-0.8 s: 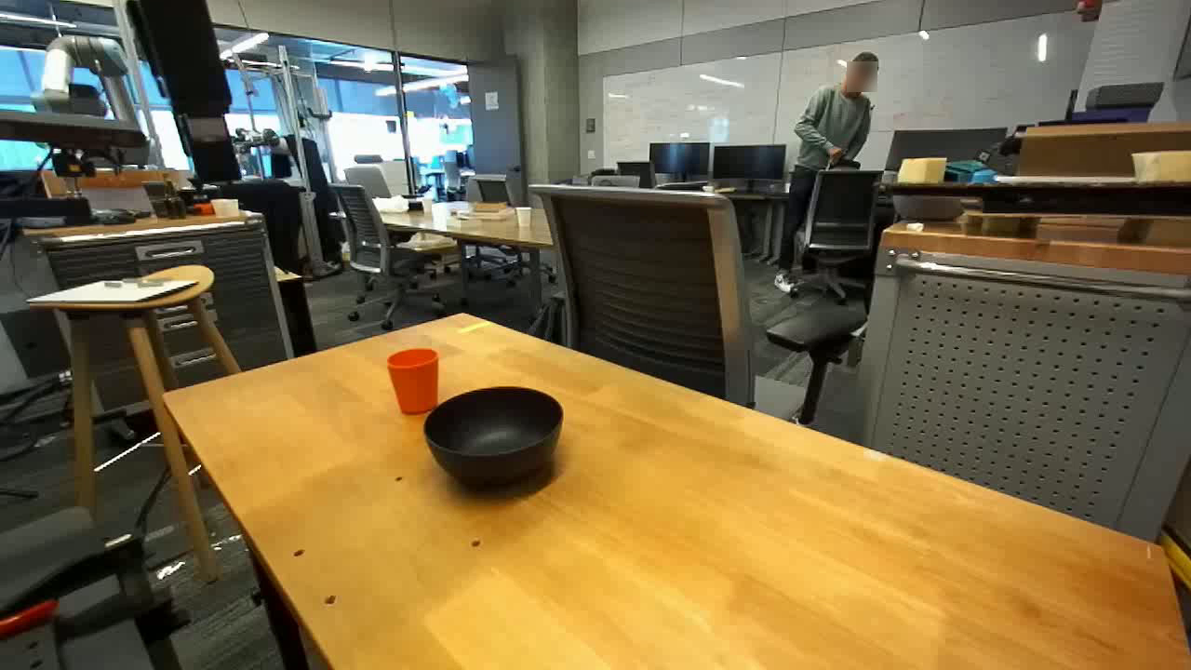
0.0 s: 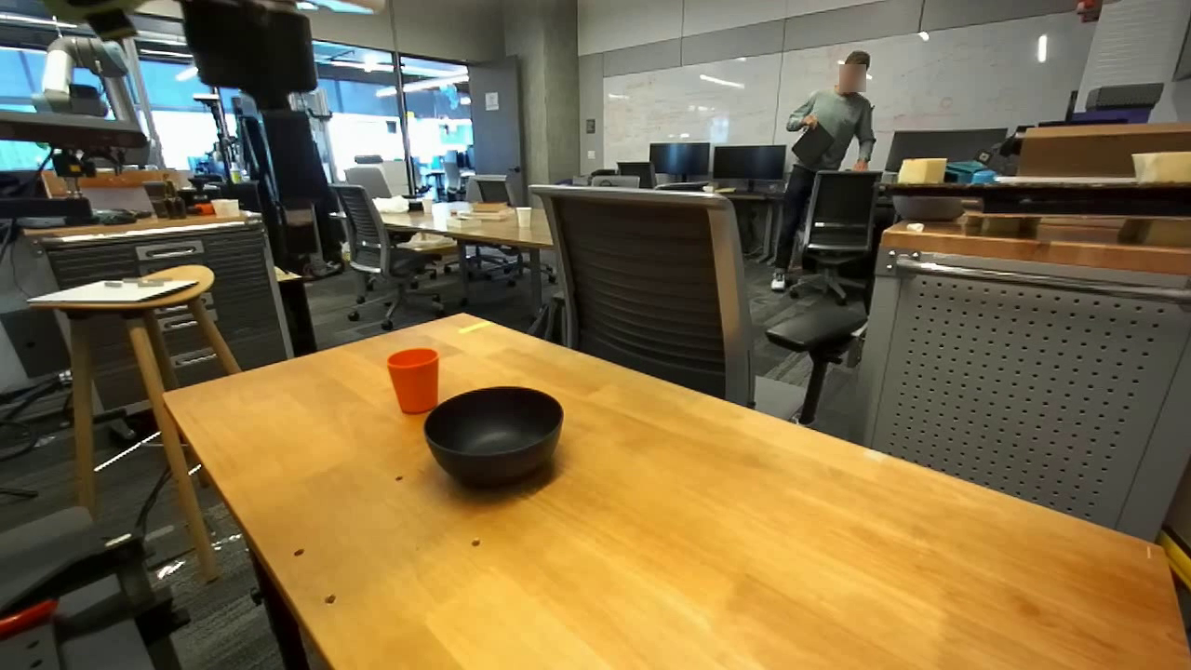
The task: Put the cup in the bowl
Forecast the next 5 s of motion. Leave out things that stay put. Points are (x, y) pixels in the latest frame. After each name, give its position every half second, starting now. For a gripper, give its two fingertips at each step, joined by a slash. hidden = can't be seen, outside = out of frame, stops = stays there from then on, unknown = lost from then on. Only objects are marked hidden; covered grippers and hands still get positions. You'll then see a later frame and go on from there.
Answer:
orange cup: (413, 380) (413, 380) (413, 380) (413, 380) (413, 380) (415, 380) (427, 373) (461, 360) (477, 377) (465, 425) (473, 428)
gripper: (301, 250)/(278, 225) (366, 324)/(336, 303) (432, 354)/(401, 339) (452, 366)/(422, 352) (451, 393)/(425, 379) (430, 401)/(422, 395) (432, 388)/(430, 387) (483, 339)/(483, 337) (473, 378)/(474, 376) (460, 431)/(461, 428) (471, 428)/(472, 426)

